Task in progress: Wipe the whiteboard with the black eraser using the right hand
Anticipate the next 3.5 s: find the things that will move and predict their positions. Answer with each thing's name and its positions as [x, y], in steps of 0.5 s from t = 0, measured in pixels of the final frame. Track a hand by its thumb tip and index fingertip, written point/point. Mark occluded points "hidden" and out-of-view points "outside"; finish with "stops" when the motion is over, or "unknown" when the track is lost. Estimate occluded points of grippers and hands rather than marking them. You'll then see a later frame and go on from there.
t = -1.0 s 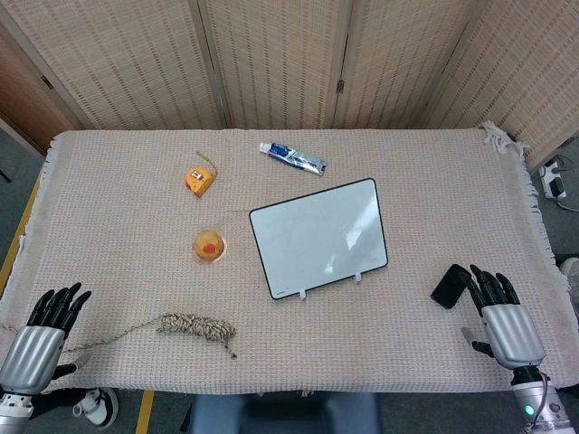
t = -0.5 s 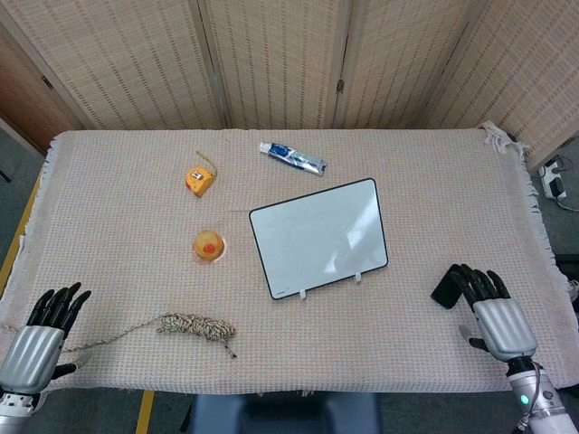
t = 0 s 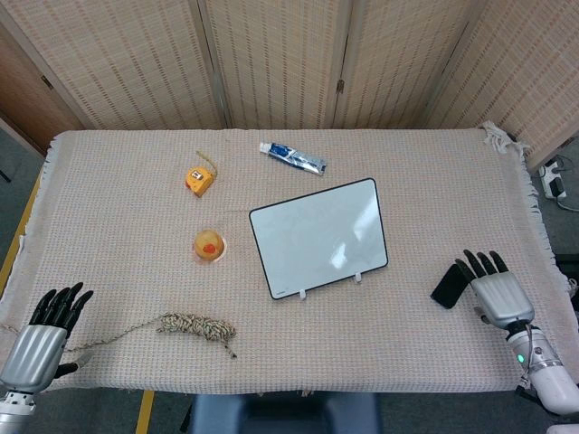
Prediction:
black eraser: [451, 286] [451, 286] [451, 286] [448, 286] [413, 264] [353, 241] [341, 232] [340, 231]
left robot hand: [78, 366]/[93, 291] [77, 365]/[91, 290] [77, 365]/[91, 290] [77, 365]/[90, 290] [76, 365]/[89, 290] [73, 366]/[87, 290] [71, 364]/[83, 288] [69, 363]/[81, 287]
right robot hand: [482, 317]/[456, 259] [469, 310]/[444, 265] [462, 307]/[443, 270] [456, 302]/[440, 268] [426, 290]/[410, 249] [366, 267]/[351, 230] [354, 259]/[337, 218] [363, 271]/[342, 214]

